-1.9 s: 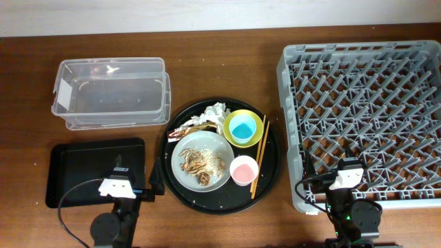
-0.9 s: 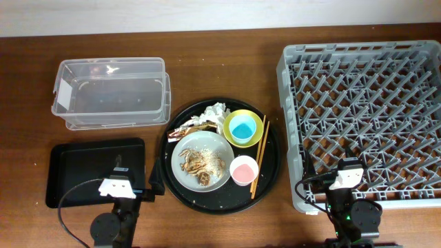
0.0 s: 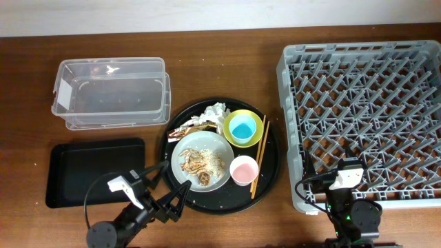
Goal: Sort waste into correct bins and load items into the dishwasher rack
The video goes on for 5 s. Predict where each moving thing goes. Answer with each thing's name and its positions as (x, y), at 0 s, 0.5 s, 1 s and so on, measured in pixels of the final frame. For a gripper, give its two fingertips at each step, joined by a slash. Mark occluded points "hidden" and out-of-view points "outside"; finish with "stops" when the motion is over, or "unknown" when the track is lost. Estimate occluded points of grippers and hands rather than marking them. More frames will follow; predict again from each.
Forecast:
robot's left gripper: (167, 161)/(189, 181) (155, 165)/(180, 172) (146, 154)/(175, 154) (157, 151)/(191, 146) (185, 146)/(207, 144) (211, 135)/(225, 133) (220, 151)/(232, 151) (226, 156)/(238, 156) (219, 149)/(231, 149) (187, 149)/(204, 148) (195, 178)/(213, 182)

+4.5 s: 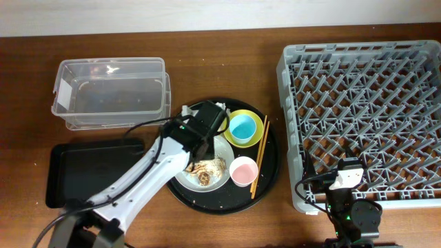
robot's left gripper: (187, 149)/(204, 148) (195, 178)/(213, 182) (180, 164)/(199, 162) (119, 153)/(152, 136) stops
robot's right gripper: (309, 151)/(345, 147) (309, 151)/(345, 147) (309, 151)/(345, 147) (309, 151)/(345, 147) (287, 169)/(300, 152) (278, 148)/(305, 146) (213, 192)/(243, 172) (220, 191)/(239, 179) (225, 175)/(237, 168) stops

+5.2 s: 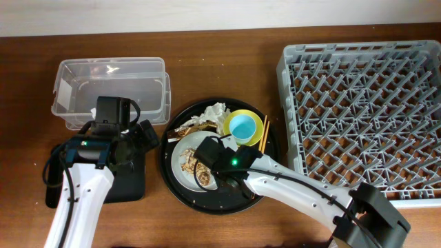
pink cup: hidden hidden (291, 90) (335, 81) (336, 89) (335, 98) (338, 99) (332, 96) (336, 97) (344, 108) (346, 110)
robot's right gripper: (229, 175)/(238, 172) (230, 173)/(231, 173) (256, 105)/(257, 105) (356, 72)/(356, 72) (341, 80)/(341, 80) (338, 91)/(338, 91) (354, 95)/(354, 95) (336, 90)/(336, 90) (347, 94)/(347, 95) (380, 105)/(381, 107) (296, 86)/(300, 87)

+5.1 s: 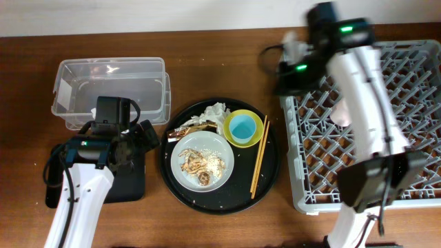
blue cup: (243, 128) (243, 128) (243, 128) (334, 86) (377, 75) (376, 86) (377, 92) (379, 101) (380, 110) stops
robot's right gripper: (273, 93)/(278, 93) (223, 123)/(232, 121) (229, 129)/(229, 129) (304, 67)/(304, 67) (393, 69)/(393, 70) (386, 82)/(386, 82) (382, 90)/(382, 90) (404, 118)/(404, 120) (364, 81)/(379, 91) (266, 147)/(279, 147) (265, 141)/(276, 143)

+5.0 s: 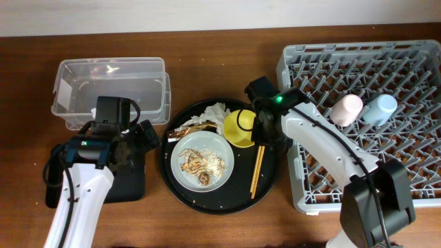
wooden chopstick: (260, 160) (260, 160) (259, 160) (257, 160) (257, 161) (263, 165) (290, 131) (311, 93) (300, 110) hidden (300, 112)
robot's right gripper: (265, 141)/(276, 143) (264, 146)/(274, 148) (262, 153)/(272, 155) (259, 156)/(269, 159) (257, 155)/(266, 158) (264, 163)/(264, 163) (294, 117)/(294, 117) (305, 87)/(314, 86) (282, 110)/(306, 114) (249, 153)/(281, 158) (254, 166)/(271, 170)

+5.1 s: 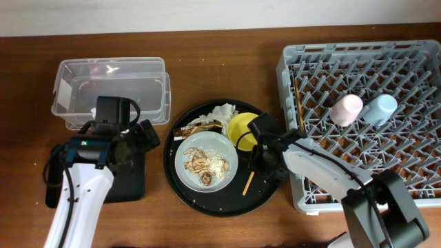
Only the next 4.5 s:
wooden chopstick: (258, 158) (260, 162) (287, 121) (297, 105) (300, 111) stops
robot's left gripper: (118, 154)/(151, 136) (118, 154)/(151, 136) (118, 154)/(151, 136) (118, 154)/(151, 136) (118, 154)/(151, 136) (116, 154)/(149, 136) (138, 157)/(168, 139) (203, 154)/(231, 156) (211, 161)/(242, 169) (229, 171)/(251, 179)
robot's right gripper: (254, 166)/(270, 171) (258, 173)/(260, 174) (306, 112)/(308, 112) (297, 112)/(304, 112) (312, 133)/(346, 141) (378, 137)/(410, 164) (362, 146)/(393, 168) stops

